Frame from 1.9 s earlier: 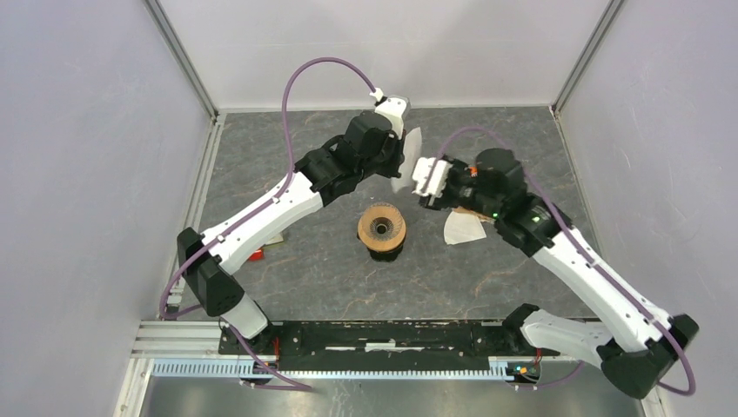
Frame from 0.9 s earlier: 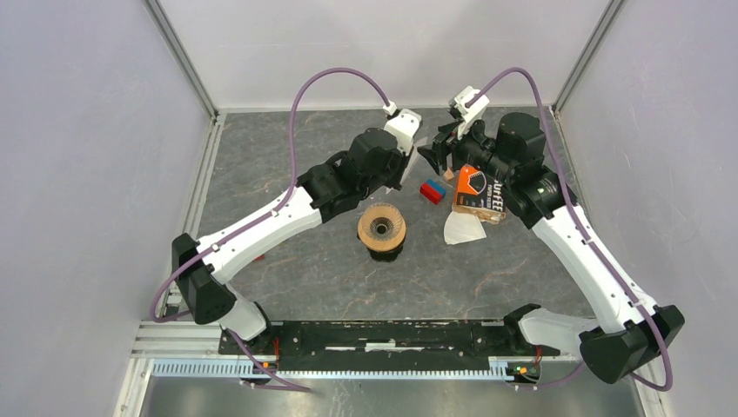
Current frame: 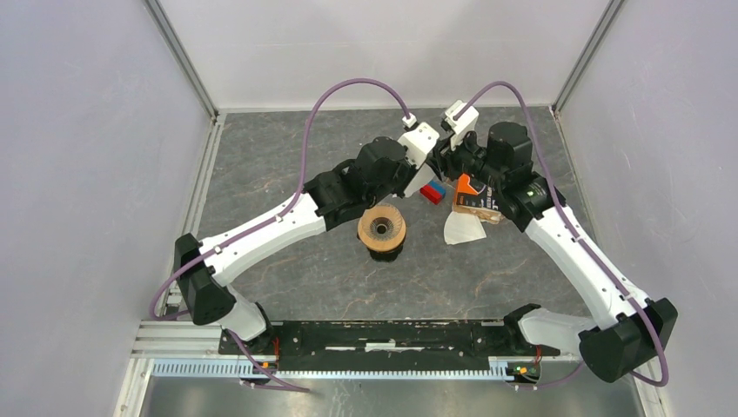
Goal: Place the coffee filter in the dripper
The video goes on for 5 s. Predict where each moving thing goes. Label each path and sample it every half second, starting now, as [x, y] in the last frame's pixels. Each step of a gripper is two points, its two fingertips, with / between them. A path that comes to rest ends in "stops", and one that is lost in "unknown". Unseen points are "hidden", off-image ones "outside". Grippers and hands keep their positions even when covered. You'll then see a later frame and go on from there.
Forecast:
white paper coffee filter: [416, 177] [420, 179] [427, 176] [440, 162] [444, 157] [445, 157] [445, 158] [445, 160] [444, 160] [445, 159] [445, 154]
robot's left gripper: [409, 166]/[409, 166] [408, 168]/[408, 168] [397, 154]/[419, 175] [398, 159]/[425, 176] [410, 171]/[435, 184] [415, 166]/[437, 176] [416, 168]/[432, 173] [419, 181]/[438, 182] [423, 189]/[436, 188] [421, 185]/[437, 184] [420, 177]/[438, 177]
robot's right gripper: [423, 155]/[435, 144] [427, 155]/[427, 154] [437, 150]/[437, 150] [455, 134]/[455, 134] [454, 134]/[454, 134] [453, 135]/[453, 135] [453, 135]/[453, 135] [453, 140]/[453, 140] [454, 140]/[454, 140] stops

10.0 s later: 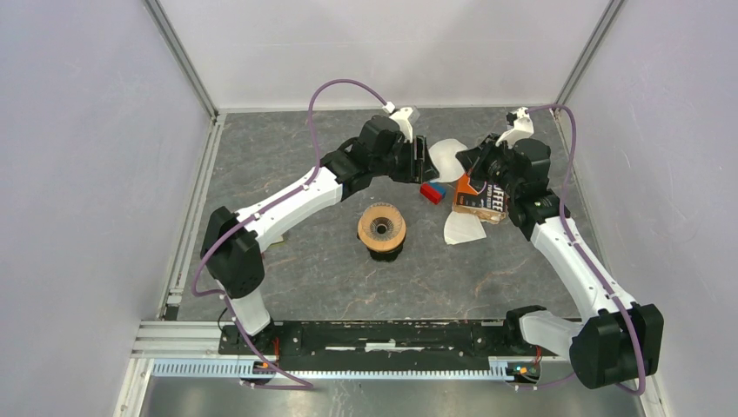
white paper coffee filter: [447, 160] [446, 160] [444, 160] [432, 170] [411, 187] [398, 200] [389, 212] [382, 221] stops
robot's left gripper: [422, 172]/[438, 174] [426, 169]/[436, 170] [432, 171]/[432, 171] [427, 172]/[427, 172] [400, 182]/[400, 182] [365, 214]/[365, 214] [365, 222]/[365, 222] [363, 226]/[363, 226] [366, 220]/[367, 221] [363, 218]/[368, 221] [360, 213]/[370, 218]
robot's right gripper: [459, 153]/[459, 153] [459, 154]/[459, 154] [458, 154]/[458, 154] [452, 152]/[466, 153] [442, 158]/[467, 144] [445, 172]/[469, 154] [445, 175]/[469, 157] [428, 190]/[447, 169] [407, 214]/[420, 188] [394, 224]/[405, 200] [396, 221]/[408, 197]

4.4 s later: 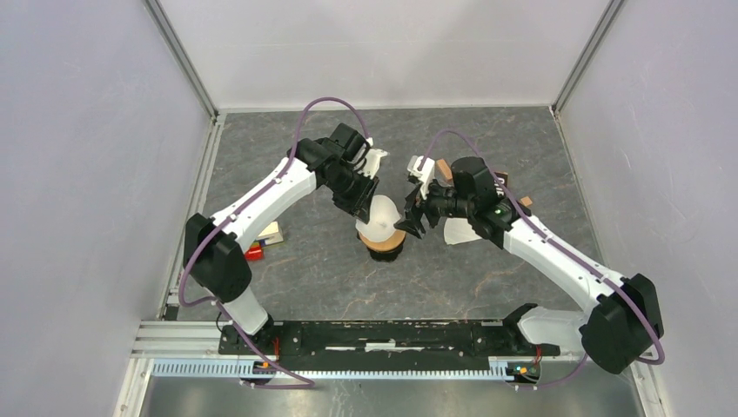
robot's left gripper: [363, 218]/[368, 221] [361, 213]/[370, 218] [352, 205]/[366, 215] [353, 209]/[357, 212] [357, 215]/[358, 216] [361, 216]/[363, 217] [363, 215]/[365, 217] [360, 211]/[368, 218] [355, 204]/[369, 215] [330, 170]/[358, 190] [276, 147]/[309, 150]
robot's right gripper: [395, 224]/[406, 200] [396, 221]/[408, 197] [396, 222]/[407, 198] [396, 220]/[407, 198] [397, 219]/[408, 197] [401, 217]/[413, 196] [403, 218]/[414, 196] [401, 208]/[413, 184] [401, 209]/[414, 184] [422, 186]/[445, 162] [456, 148]/[491, 131]

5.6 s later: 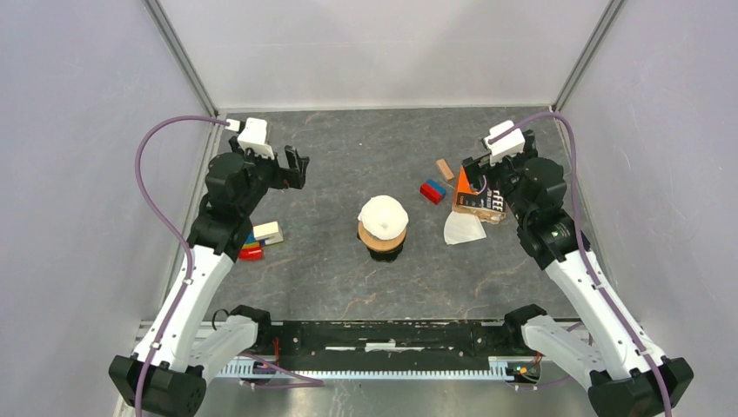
robot's right gripper: [470, 158]/[507, 141] [469, 162]/[506, 144] [467, 164]/[503, 145] [465, 166]/[499, 146] [463, 167]/[497, 147] [462, 168]/[496, 147] [462, 169]/[495, 148] [462, 169]/[495, 149] [461, 170]/[494, 149] [463, 169]/[496, 149] [473, 165]/[509, 149]

